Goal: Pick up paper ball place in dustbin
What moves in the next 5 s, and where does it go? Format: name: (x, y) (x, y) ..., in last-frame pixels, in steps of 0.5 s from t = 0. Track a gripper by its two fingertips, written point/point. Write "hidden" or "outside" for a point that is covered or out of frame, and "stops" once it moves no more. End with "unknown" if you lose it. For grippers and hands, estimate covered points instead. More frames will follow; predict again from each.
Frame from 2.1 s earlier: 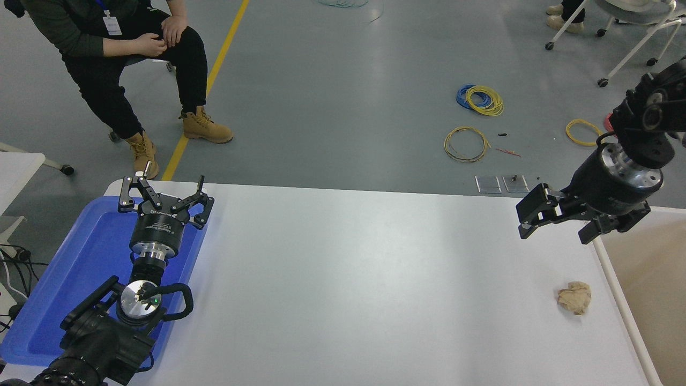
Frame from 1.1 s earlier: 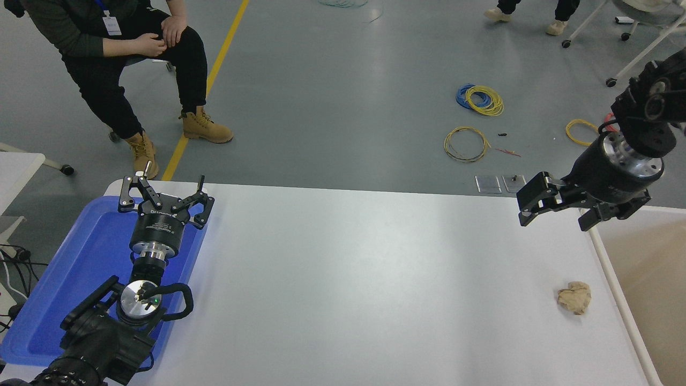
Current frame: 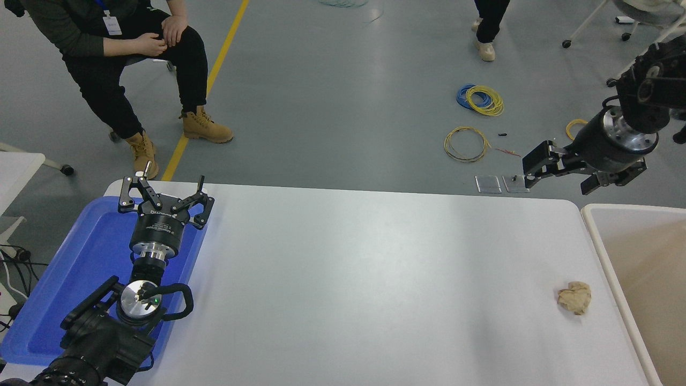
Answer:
crumpled brown paper ball: (575, 298) (575, 298) (575, 298) (575, 298) (575, 298) (575, 298) (575, 298) (579, 294) (595, 273) (616, 242) (640, 193)
robot's right gripper: (531, 183)/(583, 189) (570, 175)/(624, 186) (580, 207)/(629, 221) (573, 229)/(618, 245) (584, 260)/(629, 277) (568, 279)/(612, 297) (563, 289)/(599, 304) (576, 302)/(576, 302) (590, 284)/(590, 284) (610, 251)/(610, 251) (633, 196)/(633, 196)

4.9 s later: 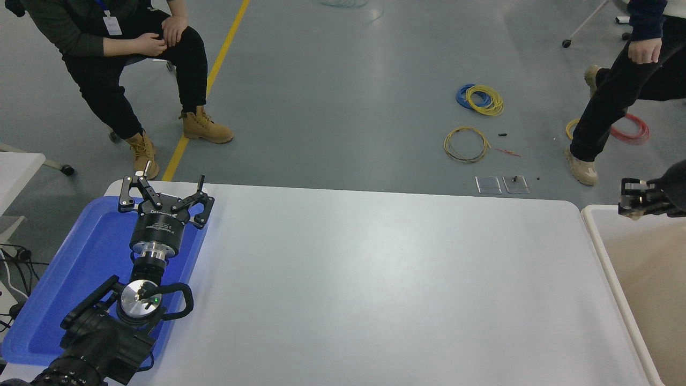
crumpled brown paper ball: (635, 203) (660, 152) (665, 148) hidden hidden hidden hidden hidden hidden hidden hidden
robot's right gripper: (629, 208)/(629, 208) (656, 163)/(656, 163) (665, 162)/(665, 162) outside outside outside outside (681, 258)/outside (670, 225)/outside (635, 149)/(637, 190) (612, 58)/(575, 98)

